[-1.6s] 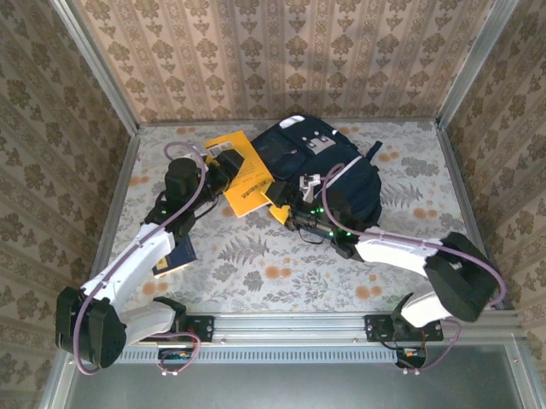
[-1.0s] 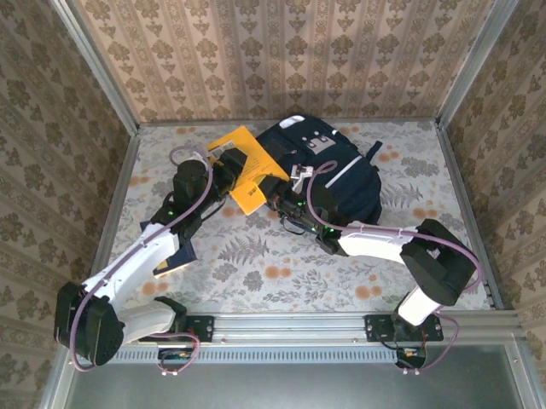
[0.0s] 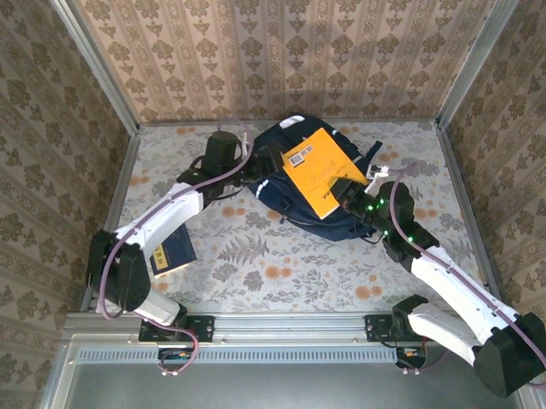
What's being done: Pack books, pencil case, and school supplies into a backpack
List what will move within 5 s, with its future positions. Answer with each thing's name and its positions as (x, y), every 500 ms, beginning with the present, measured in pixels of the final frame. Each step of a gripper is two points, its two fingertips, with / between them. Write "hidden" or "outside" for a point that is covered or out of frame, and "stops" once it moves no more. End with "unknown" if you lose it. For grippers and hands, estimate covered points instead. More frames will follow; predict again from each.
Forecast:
yellow book: (322, 173) (325, 182) (332, 190) (367, 192) (400, 197) (402, 199) (399, 201) (396, 202) (391, 198) (386, 200) (337, 188)
navy backpack: (313, 177) (313, 177) (313, 177) (313, 177) (313, 177) (313, 177) (313, 178) (314, 178) (306, 174) (297, 170) (296, 170)
left gripper: (288, 156)/(285, 163) (298, 163)/(295, 169) (307, 165)/(304, 171) (322, 153)/(319, 162) (347, 160)/(344, 169) (351, 173)/(348, 180) (344, 169)/(341, 176) (337, 166)/(333, 173) (316, 141)/(313, 148) (303, 130)/(301, 136) (303, 131)/(301, 136)
right gripper: (328, 181)/(333, 187) (333, 190)/(337, 196) (341, 198)/(345, 204) (372, 202)/(376, 208) (398, 210)/(400, 216) (399, 212)/(401, 218) (397, 213)/(400, 219) (395, 214)/(398, 220) (392, 210)/(394, 216) (388, 215)/(391, 221) (352, 197)/(355, 203)

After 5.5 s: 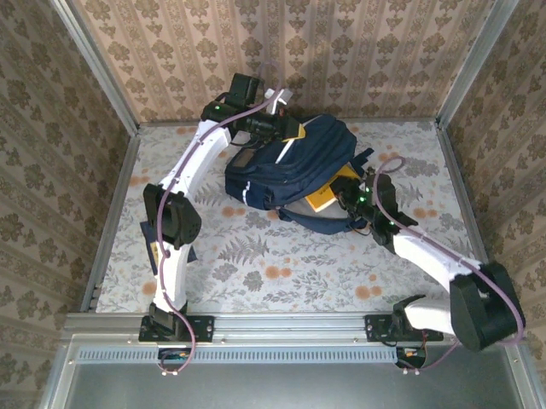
dark blue book with yellow label: (168, 245) (168, 245) (168, 245) (168, 245) (168, 245) (168, 245) (168, 245) (192, 237) (225, 246) stops
left gripper: (305, 131)/(304, 136) (309, 132)/(307, 137) (301, 126)/(300, 131) (304, 131)/(303, 137) (254, 146)/(256, 153) (205, 160)/(210, 169) (183, 208)/(189, 217) (205, 210)/(208, 219) (217, 217)/(209, 228) (215, 228)/(208, 237) (213, 238)/(208, 246)
right gripper: (330, 179)/(334, 185) (311, 160)/(314, 166) (310, 168)/(313, 174) (357, 174)/(352, 181) (347, 185)/(342, 195) (337, 196)/(332, 208) (308, 202)/(305, 216) (296, 206)/(294, 220) (263, 210)/(264, 225) (251, 218)/(256, 231) (239, 226)/(249, 236)

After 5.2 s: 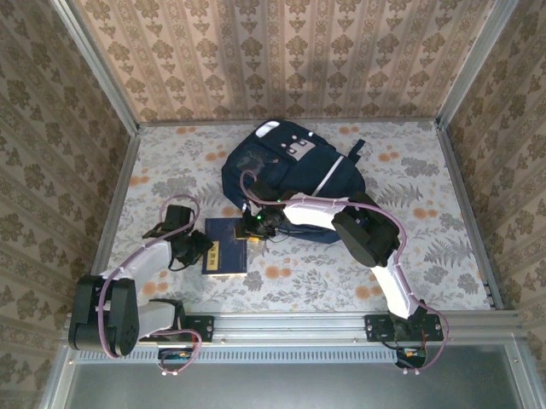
dark blue book with yellow label: (225, 246) (228, 241) (231, 235) (243, 229) (257, 221) (270, 215) (273, 213) (265, 206) (253, 195) (254, 187) (306, 184)
left gripper: (212, 242)/(207, 250) (219, 238)/(215, 245) (226, 233)/(224, 241) (239, 228)/(237, 235) (254, 222)/(251, 227) (266, 217)/(262, 221) (266, 215)/(262, 220) (259, 211)/(255, 215) (248, 203)/(245, 207) (245, 193)/(242, 198) (276, 178)/(273, 185)
right gripper: (235, 229)/(246, 239) (232, 230)/(240, 237) (230, 230)/(235, 236) (241, 228)/(245, 233) (255, 225)/(260, 229) (268, 222)/(273, 225) (272, 219)/(277, 223) (274, 212)/(279, 216) (269, 206)/(274, 210) (270, 204)/(275, 208) (315, 203)/(317, 208)

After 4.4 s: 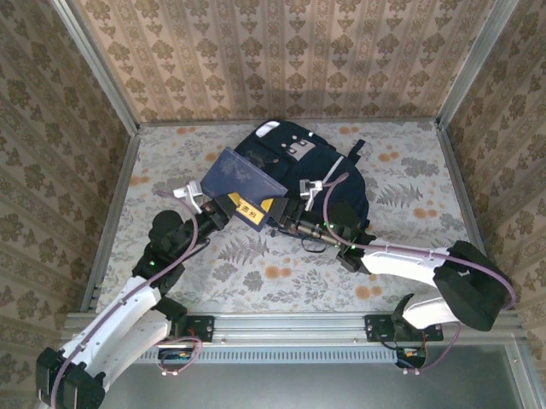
dark blue book with yellow label: (244, 187) (295, 185) (347, 182) (388, 181) (390, 184) (388, 189) (372, 195) (354, 199) (332, 196) (313, 182) hidden
left gripper: (239, 196)/(236, 201) (270, 181)/(266, 188) (300, 166)/(297, 175) (326, 156)/(322, 167) (332, 167)/(328, 177) (332, 172)/(328, 180) (309, 149)/(307, 156) (291, 132)/(290, 138) (294, 134)/(294, 140) stops
right gripper: (261, 204)/(266, 208) (306, 203)/(309, 208) (351, 202)/(351, 209) (387, 203)/(385, 209) (390, 206)/(387, 212) (389, 209)/(386, 215) (375, 213)/(374, 219) (359, 215)/(361, 221) (339, 210)/(342, 216) (318, 195)/(322, 201) (291, 182)/(295, 188)

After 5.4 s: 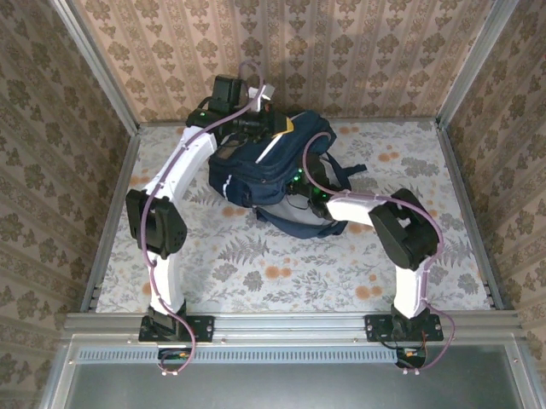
navy backpack: (280, 173) (278, 176) (276, 179) (274, 182) (263, 188) (263, 188) (261, 188) (259, 197) (258, 205) (257, 210) (254, 216)
left gripper: (293, 124)/(292, 130) (285, 129)/(284, 135) (276, 133)/(277, 139) (268, 137)/(270, 144) (276, 141)/(278, 149) (281, 140)/(282, 146) (279, 139)/(281, 145) (280, 145)/(280, 152) (282, 153)/(282, 160) (281, 159)/(281, 166) (277, 165)/(277, 172)
right gripper: (269, 170)/(272, 176) (289, 182)/(291, 190) (310, 194)/(309, 204) (330, 206)/(328, 218) (297, 232)/(298, 245) (278, 236)/(280, 247) (280, 230)/(283, 237) (301, 221)/(303, 227) (316, 220)/(318, 229) (310, 230)/(311, 240) (293, 245)/(292, 253)

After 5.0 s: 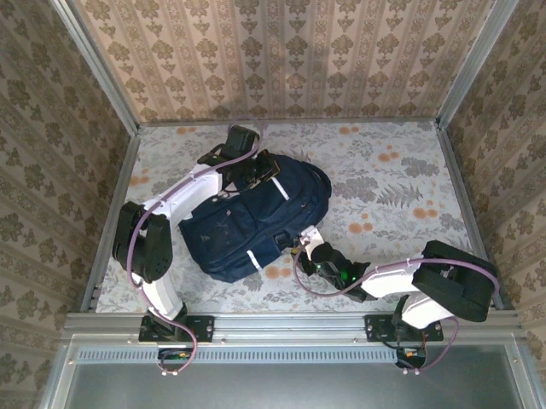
navy backpack: (254, 216) (254, 216) (254, 216) (254, 216) (253, 217) (252, 217) (250, 213) (247, 203) (276, 188) (272, 188) (270, 187)
left gripper: (277, 165)/(277, 172) (277, 165)/(277, 172) (277, 165)/(277, 172) (268, 182)/(267, 190) (253, 211)/(250, 219) (237, 239)/(233, 248) (225, 228)/(224, 238) (215, 212)/(212, 221) (235, 182)/(232, 191) (229, 207)/(233, 218) (234, 220)/(236, 230)
right gripper: (293, 245)/(292, 253) (289, 243)/(289, 250) (292, 241)/(292, 247) (291, 245)/(292, 252) (284, 252)/(286, 262) (276, 259)/(281, 272) (273, 259)/(278, 273) (284, 255)/(290, 268) (283, 256)/(289, 270) (265, 255)/(271, 270) (261, 256)/(267, 270)

